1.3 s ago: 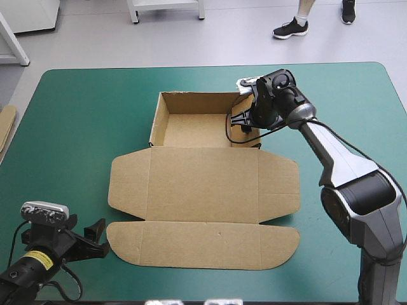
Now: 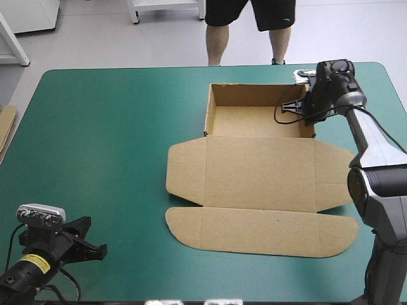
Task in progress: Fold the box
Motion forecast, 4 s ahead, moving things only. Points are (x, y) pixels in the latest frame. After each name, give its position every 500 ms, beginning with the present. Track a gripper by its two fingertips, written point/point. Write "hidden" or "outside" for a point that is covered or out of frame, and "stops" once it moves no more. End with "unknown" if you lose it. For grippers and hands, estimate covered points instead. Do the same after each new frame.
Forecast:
open brown cardboard box: (261, 174) (317, 167) (354, 170) (369, 174) stops
right gripper: (305, 123)/(312, 123) (358, 124)/(364, 125) outside outside outside outside outside outside (242, 147)/(234, 125)

